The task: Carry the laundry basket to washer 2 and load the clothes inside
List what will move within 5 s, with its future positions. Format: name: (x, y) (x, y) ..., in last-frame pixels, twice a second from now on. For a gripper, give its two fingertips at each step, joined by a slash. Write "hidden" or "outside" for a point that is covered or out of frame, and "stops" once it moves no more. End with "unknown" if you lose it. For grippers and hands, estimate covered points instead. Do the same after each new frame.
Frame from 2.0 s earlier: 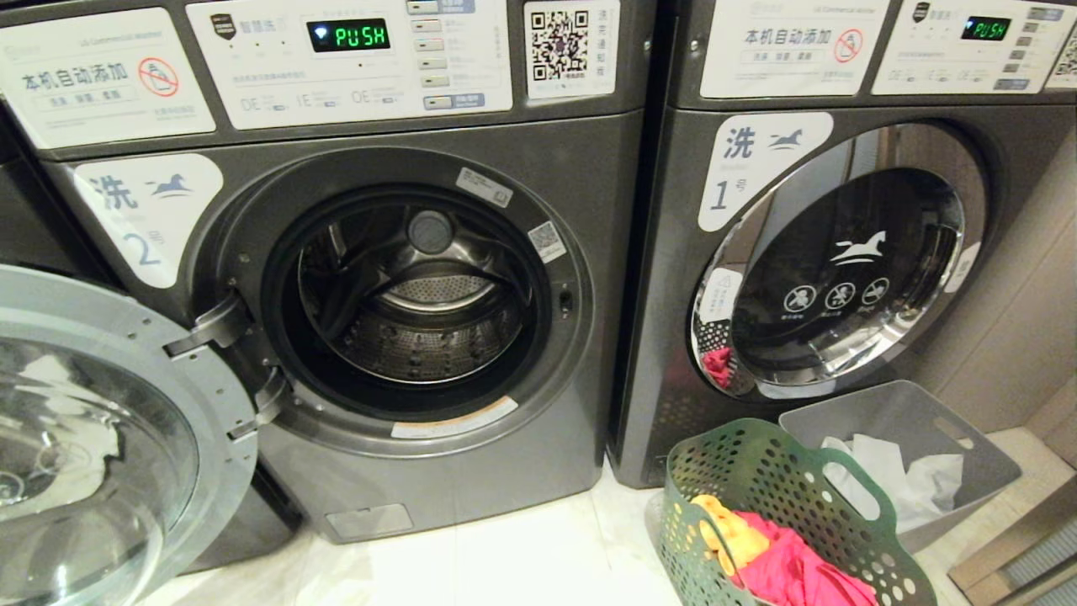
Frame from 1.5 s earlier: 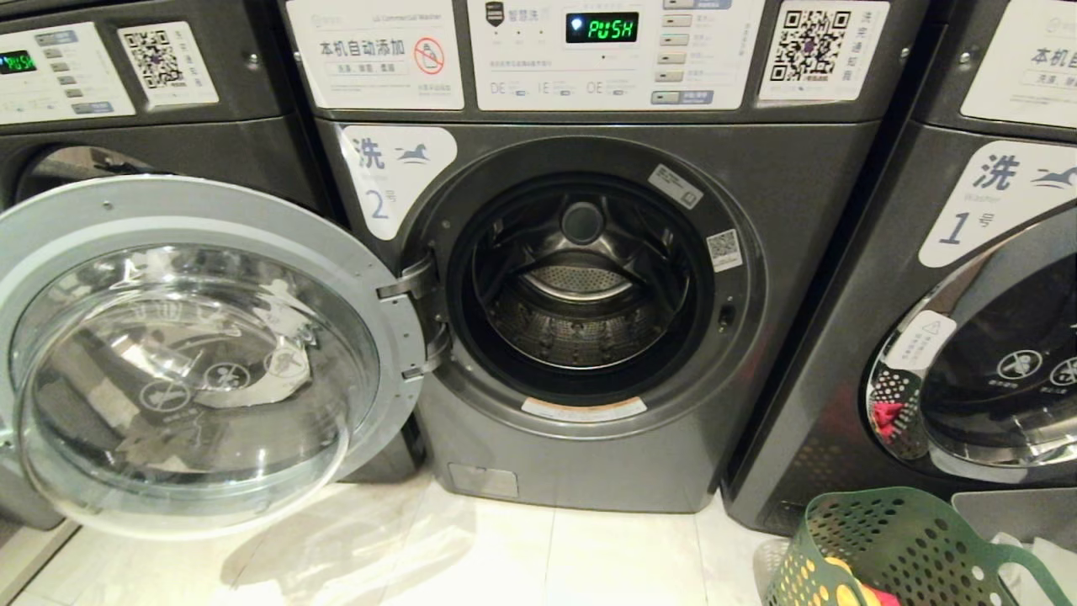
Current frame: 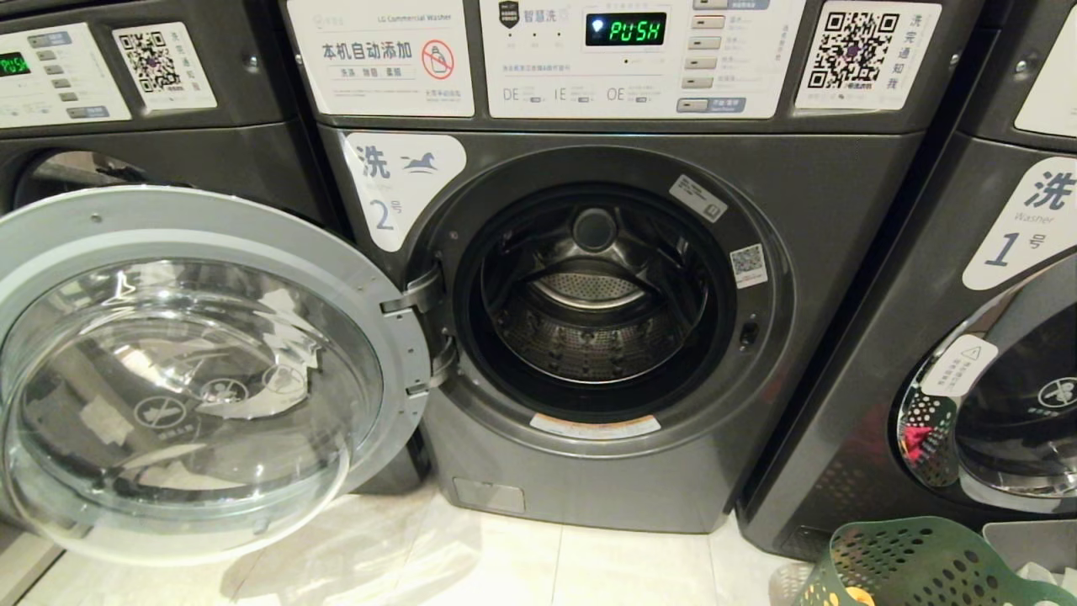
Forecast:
yellow garment: (855, 598) (862, 594) (870, 590) (880, 584) (893, 575) (903, 571) (901, 571) (825, 525) (781, 503) stops
red garment: hidden hidden hidden (912, 598) (927, 590) (935, 584) (933, 584) (880, 562) (855, 554) stops

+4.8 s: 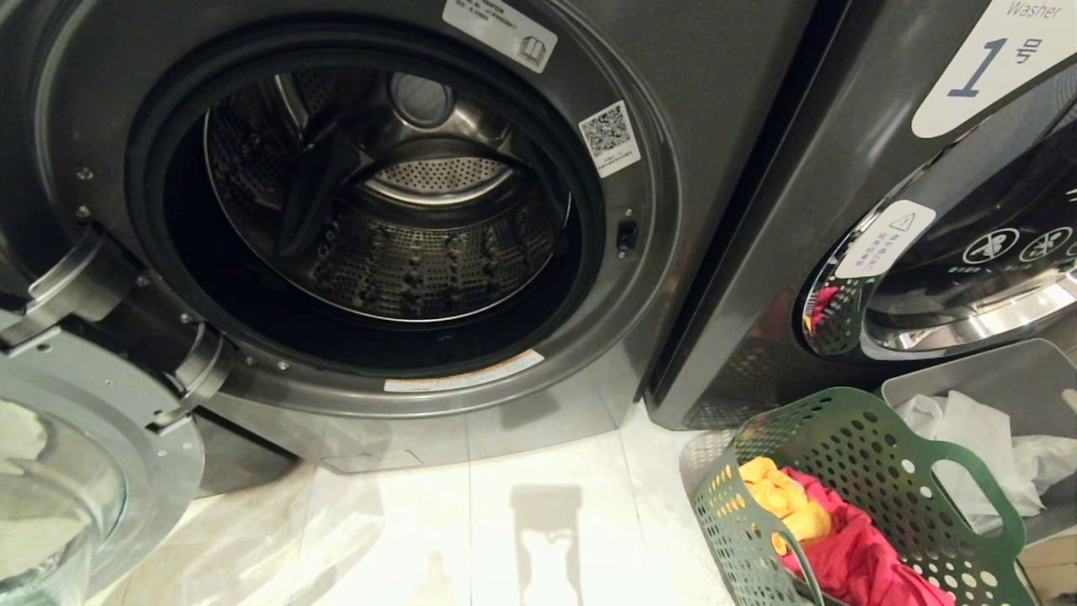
yellow garment: (781, 503) (781, 503) (781, 503) (781, 503) (781, 503) (781, 503) (781, 503) (781, 503) (781, 503) (786, 507) (804, 519)
black robot gripper: outside (1005, 584)/(1023, 598) (877, 549)/(897, 533) (825, 533)/(845, 511) (786, 520)/(806, 497) (769, 514)/(793, 482) (772, 516)/(792, 486) (774, 518)/(791, 490) (775, 510)/(784, 498) (782, 507)/(789, 499) (811, 516)/(818, 506)

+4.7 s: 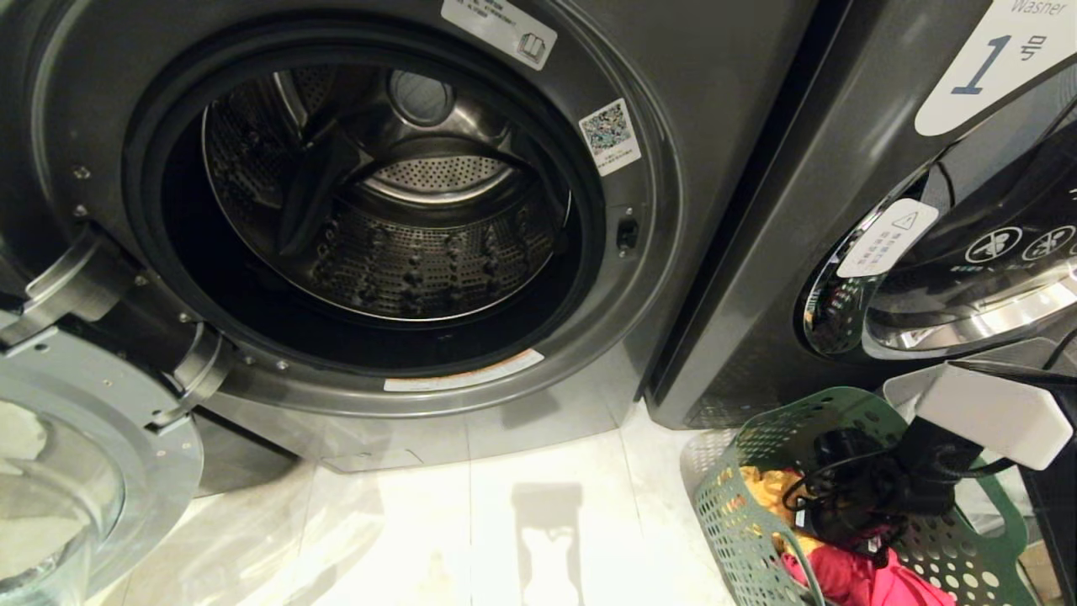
yellow garment: (789, 510) (829, 529) (904, 534) (967, 514) (982, 490) (996, 471) (1009, 471) (1010, 469) (1003, 465) (974, 430) (968, 410)
red garment: (862, 562) (874, 569) (906, 577) (946, 577) (932, 551) (926, 531) (956, 537) (964, 536) (958, 532) (904, 514) (917, 510)
black robot gripper: (786, 507)/(793, 498) (850, 531)/(856, 520) (909, 554)/(914, 542) outside outside outside outside outside outside outside outside

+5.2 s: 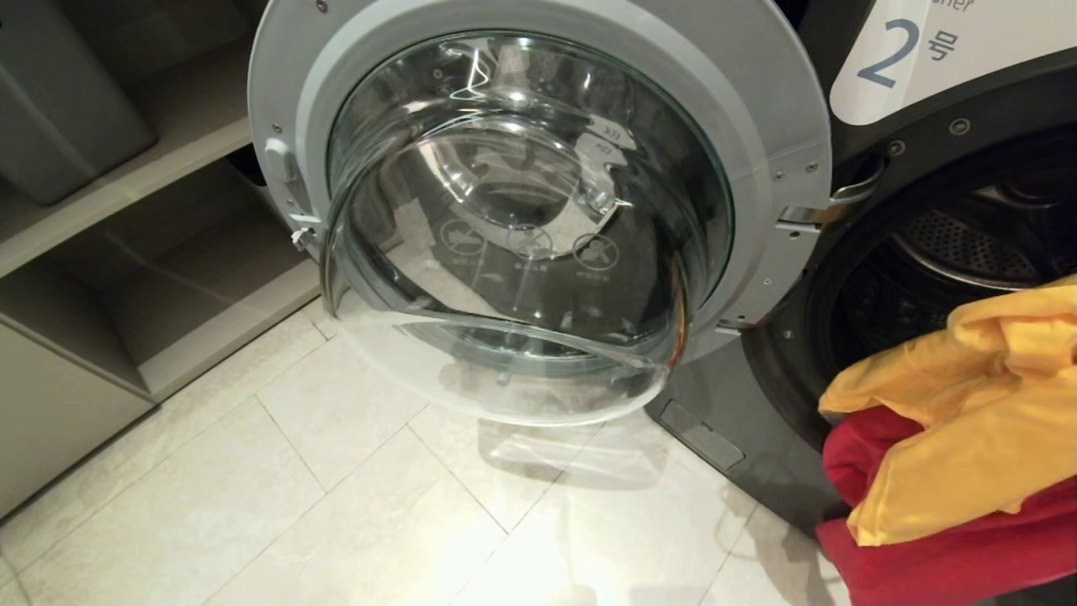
yellow garment: (973, 409) (952, 390) (931, 370) (912, 360) (900, 350) (902, 340) (909, 325) (916, 308) (919, 296) stops
red garment: (942, 513) (930, 499) (917, 485) (917, 464) (918, 450) (920, 449) (925, 447) (934, 436) (937, 431) (935, 432) (929, 437)
black robot gripper: outside outside (981, 360)/(986, 345) (962, 316)/(968, 304) (944, 286)/(951, 276) (935, 280)/(941, 269) (940, 276)/(946, 266) (955, 277)/(961, 267) (965, 278)/(970, 267) (965, 283)/(972, 258) (960, 301)/(969, 261)

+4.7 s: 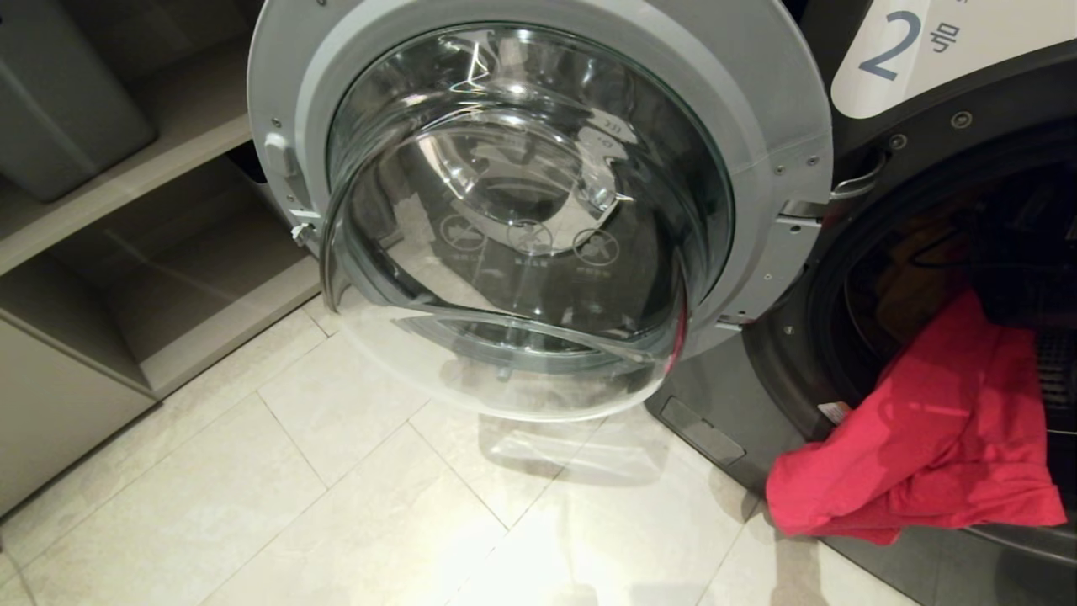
red garment: (934, 433) (924, 440) (919, 444) (919, 444) (919, 444) (912, 443) (908, 440) (907, 443) stops
black robot gripper: (964, 288)/(973, 253) (956, 313)/(966, 268) (942, 322)/(965, 279) (933, 327)/(973, 295) (967, 364)/(1004, 329) (992, 469)/(1029, 431) (931, 494)/(981, 458) (882, 454)/(936, 421) (851, 428)/(903, 393) (835, 421)/(887, 387) (825, 418)/(874, 388)

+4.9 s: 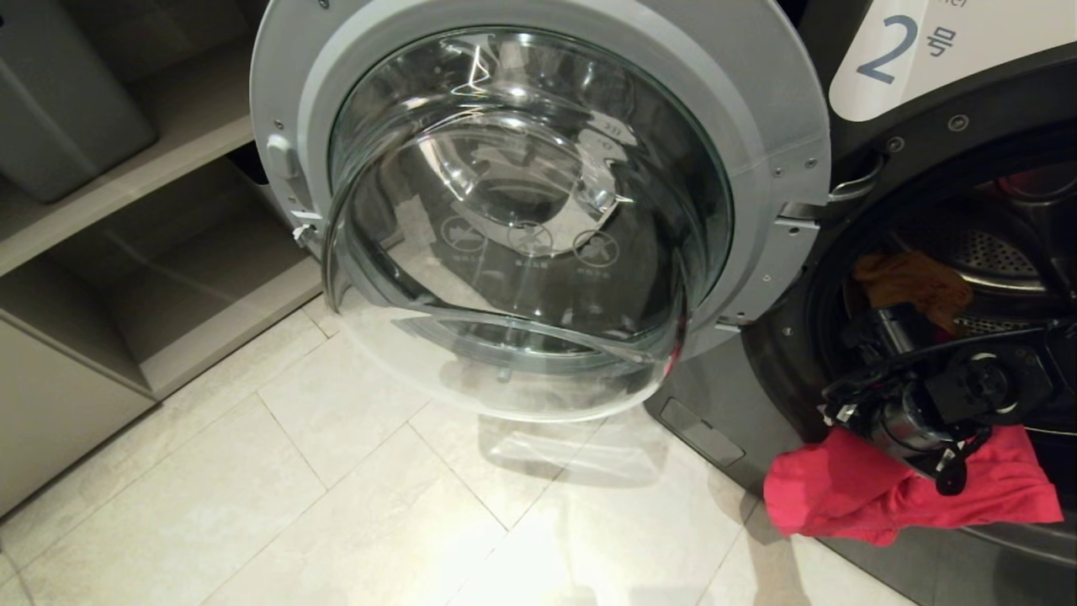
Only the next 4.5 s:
red garment: (910, 451) (911, 451) (913, 453) (919, 438) (929, 414) (944, 386) (959, 357) (972, 322) (961, 329) (953, 336)
black robot gripper: (825, 419)/(877, 387) (825, 414)/(854, 395) (837, 411)/(847, 401) (864, 372)/(874, 362) (903, 330)/(913, 321) (938, 300)/(948, 291) (965, 281)/(974, 272) (991, 265)/(1000, 255) (981, 277)/(994, 252) (954, 303)/(979, 266)

